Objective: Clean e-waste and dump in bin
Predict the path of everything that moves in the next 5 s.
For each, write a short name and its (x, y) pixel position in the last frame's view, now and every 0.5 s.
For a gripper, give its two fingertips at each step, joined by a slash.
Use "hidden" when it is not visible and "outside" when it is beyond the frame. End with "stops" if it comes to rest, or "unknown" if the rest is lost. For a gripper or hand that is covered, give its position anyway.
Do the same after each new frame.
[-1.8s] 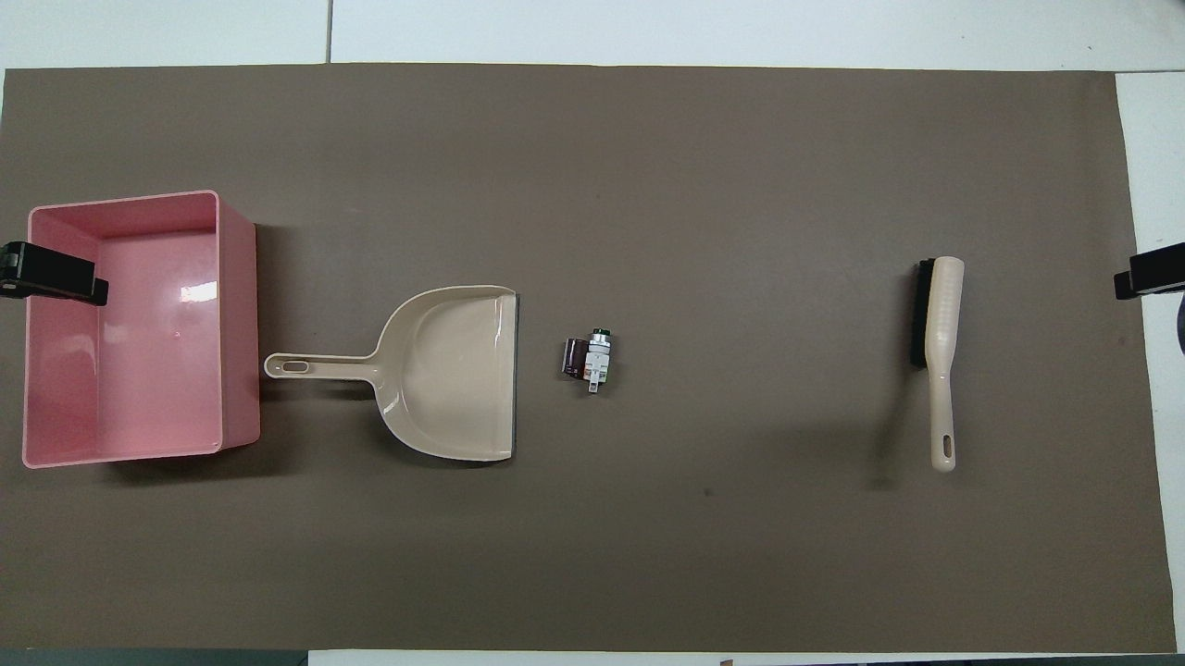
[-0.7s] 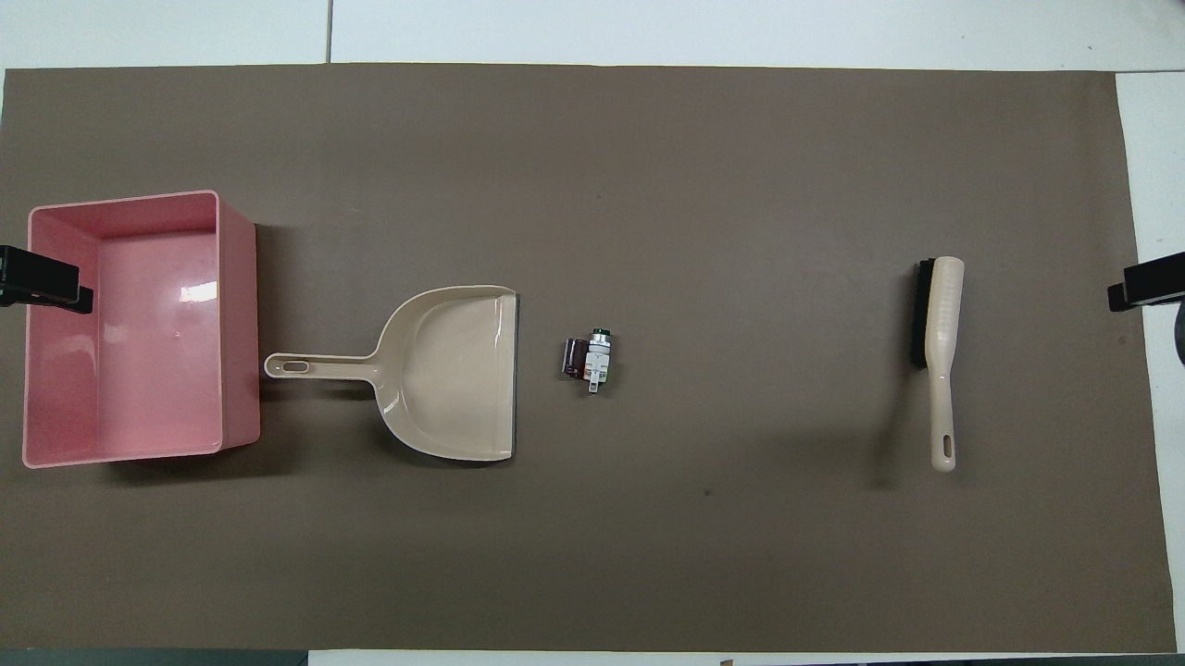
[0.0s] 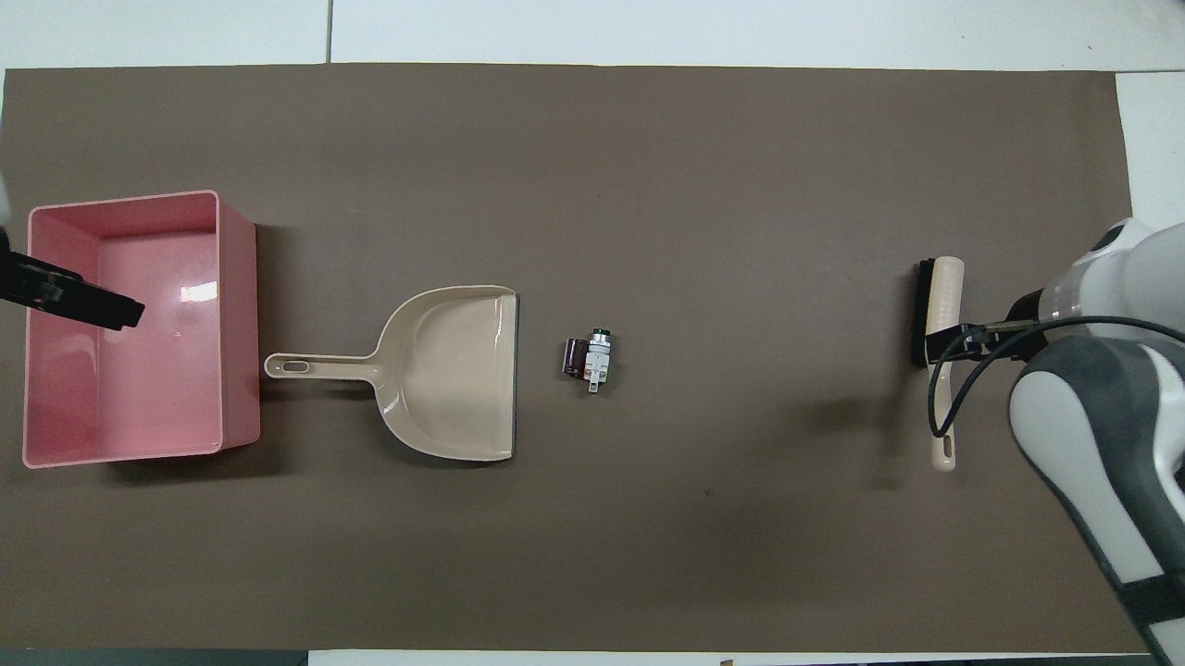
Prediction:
beige dustpan: (433, 372) (433, 372) (433, 372) (433, 372) (433, 372) (432, 372) (427, 352) (418, 342) (439, 350) (451, 348) (450, 350)
beige hand brush with black bristles: (939, 350) (939, 350) (939, 350) (939, 350) (939, 350) (939, 350) (939, 350) (933, 350) (922, 350) (854, 333) (769, 341)
robot's left gripper: (125, 311)/(36, 278) (269, 345)/(227, 274) (319, 378)/(303, 309) (342, 391)/(331, 327) (341, 387)/(332, 325) (339, 378)/(333, 339) (335, 367)/(332, 343) (307, 351)/(304, 325) (344, 354)/(345, 328) stops
robot's right gripper: (1008, 349)/(932, 353) (973, 384)/(905, 387) (975, 398)/(914, 398) (967, 405)/(916, 404) (961, 406)/(918, 406) (959, 406)/(919, 406) (955, 406)/(921, 406) (947, 406)/(927, 406) (940, 407)/(920, 407) (886, 384)/(865, 390) (802, 397)/(781, 402)

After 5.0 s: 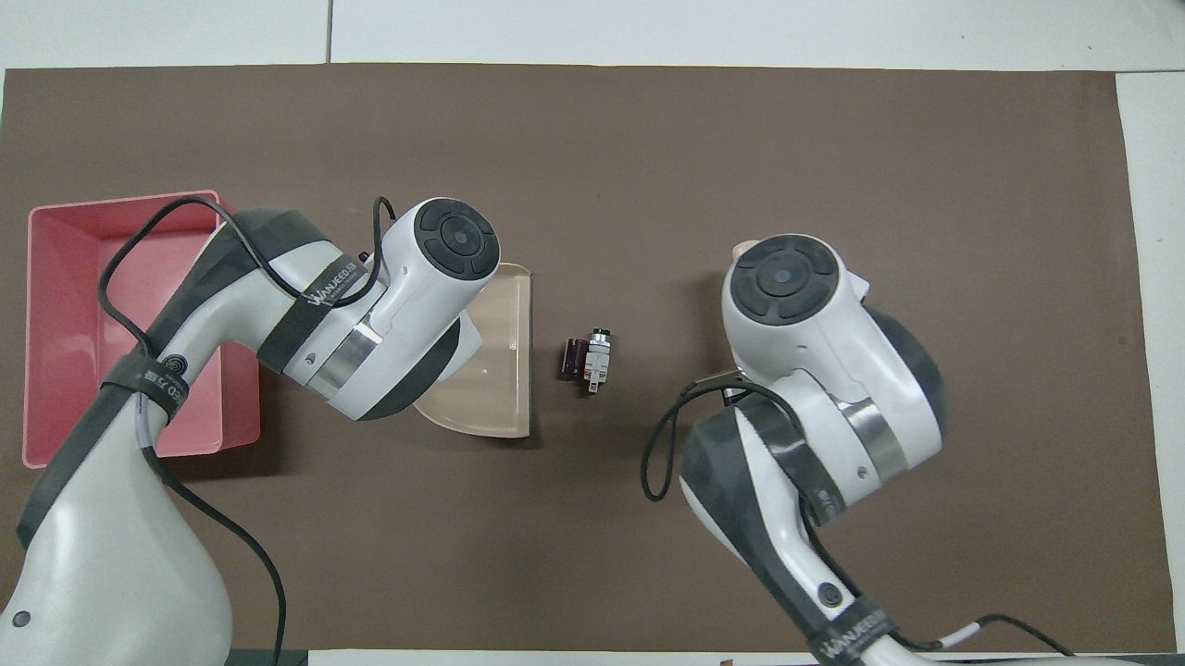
beige hand brush with black bristles: (763, 342) (705, 346) (681, 352) (652, 363) (636, 371) (618, 376) (599, 382) (575, 387) (555, 388) (542, 388) (530, 387)
dark cylindrical capacitor: (574, 357) (574, 357) (574, 357) hidden hidden hidden (535, 350) (533, 350) (524, 346) (502, 338) (476, 330)
grey and green push-button switch: (598, 361) (598, 361) (598, 361) hidden hidden hidden (561, 357) (553, 359) (539, 359) (527, 356) (508, 351)
robot's right gripper: (793, 395)/(772, 399) (725, 394)/(706, 395) (705, 404)/(685, 406) (670, 417)/(651, 418) (653, 430)/(634, 431) (641, 435)/(622, 435) (614, 446)/(595, 446) (590, 454)/(570, 453) (562, 452)/(543, 450) (542, 454)/(524, 451) (531, 452)/(512, 448)

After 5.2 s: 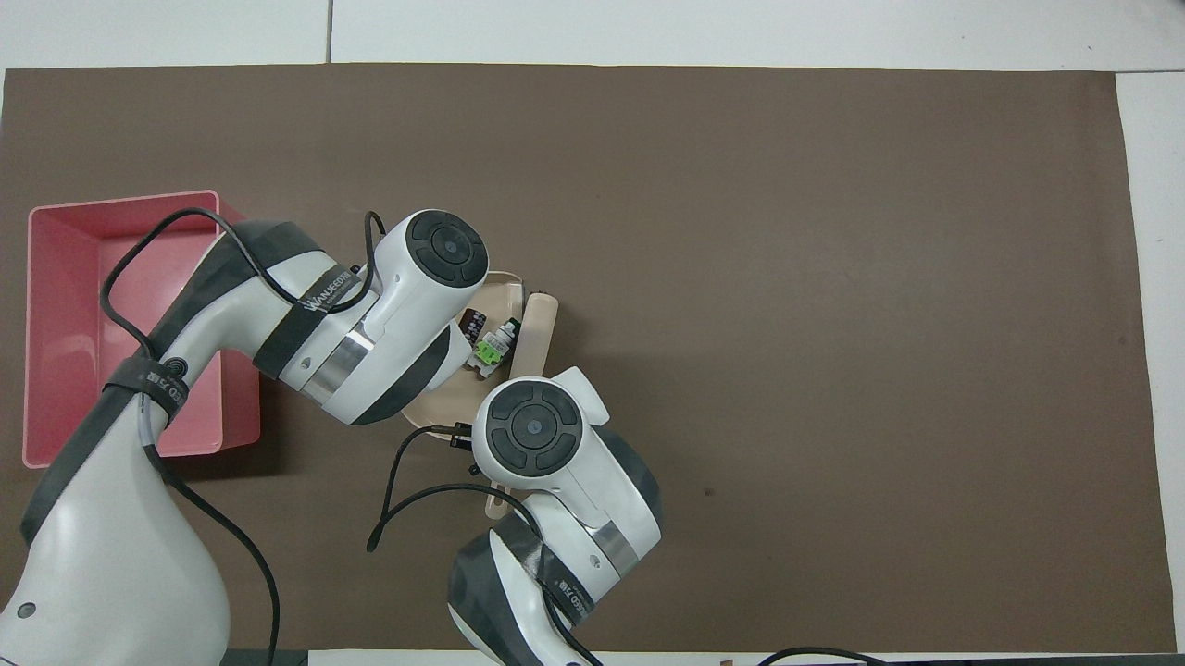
beige dustpan: (442, 357) (441, 357) (433, 347) (407, 337) (350, 327) (241, 307) (88, 300) (29, 325) (22, 334) (29, 335) (169, 335)
beige hand brush with black bristles: (520, 385) (512, 387) (550, 377) (687, 347) (833, 339) (979, 333) (961, 345) (959, 357) (947, 364) stops
dark cylindrical capacitor: (472, 327) (474, 327) (462, 318) (443, 309) (393, 297) (293, 275) (137, 263) (31, 294) (84, 330) (196, 358) hidden
grey and green push-button switch: (494, 346) (491, 346) (485, 335) (463, 326) (414, 316) (315, 294) (165, 282) (56, 314) hidden hidden hidden
robot's left gripper: (343, 363)/(344, 339) (342, 363)/(343, 339) (338, 356)/(339, 332) (305, 340)/(307, 315) (247, 332)/(249, 305) (124, 318)/(125, 290) outside outside outside outside (13, 325)/(21, 293)
robot's right gripper: (518, 451)/(499, 447) (506, 453)/(487, 449) (541, 448)/(520, 446) (700, 420)/(678, 419) (874, 392)/(853, 394) (1007, 393)/(989, 396) (989, 401)/(970, 405) (988, 413)/(969, 415) (981, 416)/(945, 419) (1017, 386)/(943, 394) (1090, 344)/(1001, 353)

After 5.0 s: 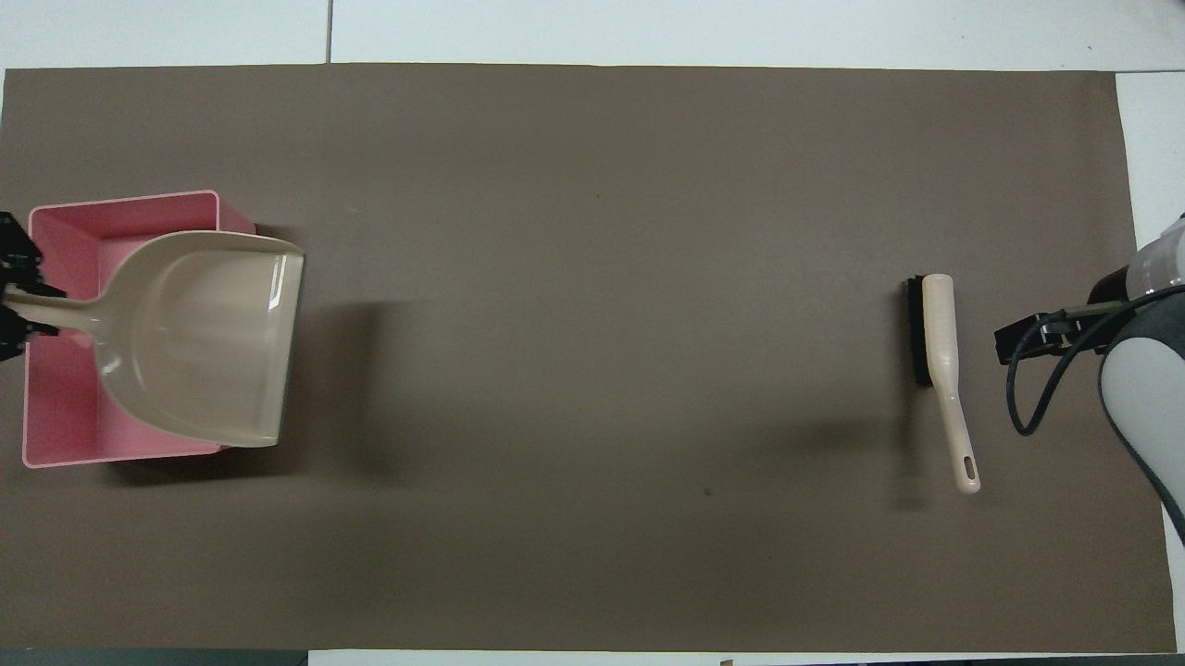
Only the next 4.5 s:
beige dustpan: (180, 335) (375, 350) (484, 349) (528, 349) (539, 350) stops
robot's left gripper: (34, 326)/(41, 294) (285, 355)/(287, 327) (397, 354)/(396, 329) (448, 359)/(447, 335) (415, 376)/(408, 324) (299, 390)/(237, 349) (202, 300)/(111, 298) (101, 271)/outside (86, 293)/outside (87, 293)/outside
robot's right gripper: (1096, 341)/(1006, 351) outside/(1107, 333) outside/(1084, 304) outside/(1093, 302) outside/(1105, 303) outside/(1111, 300) outside/(1110, 296) outside/(1112, 290) stops

